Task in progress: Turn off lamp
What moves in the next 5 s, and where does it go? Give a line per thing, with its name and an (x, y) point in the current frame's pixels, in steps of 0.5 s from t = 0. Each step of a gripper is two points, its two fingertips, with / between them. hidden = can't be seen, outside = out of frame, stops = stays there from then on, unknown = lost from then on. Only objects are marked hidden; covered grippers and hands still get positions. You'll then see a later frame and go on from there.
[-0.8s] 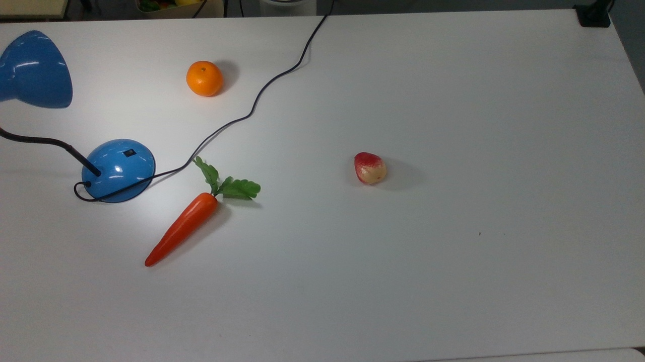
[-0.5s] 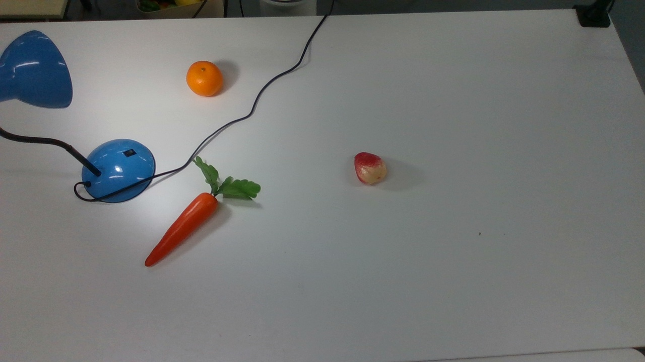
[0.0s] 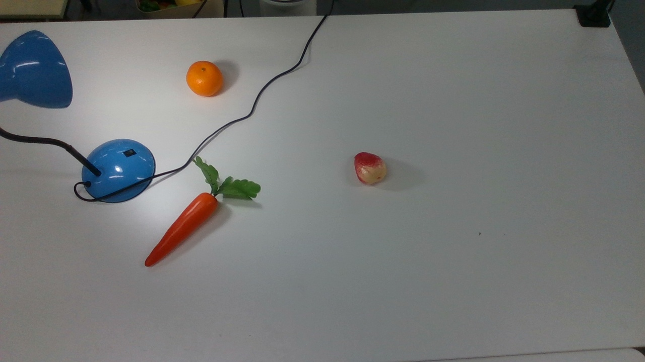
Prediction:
gripper: outside outside outside (147, 3)/(148, 3) (144, 34)/(144, 34) (147, 72)/(147, 72) (138, 106)/(139, 106) (135, 132)/(136, 132) (138, 140)/(138, 140) (138, 150)/(138, 150) (134, 151)/(134, 151)

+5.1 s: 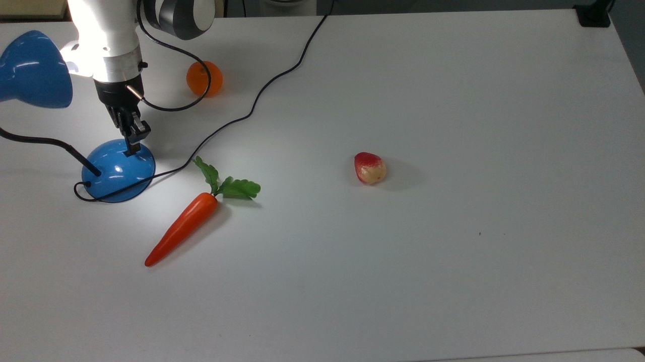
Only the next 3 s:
gripper: (134, 150)/(135, 151) (138, 151)/(138, 152) (136, 151)/(136, 151) (156, 149)/(156, 149) (205, 118)/(205, 118) (211, 52)/(225, 55) outside

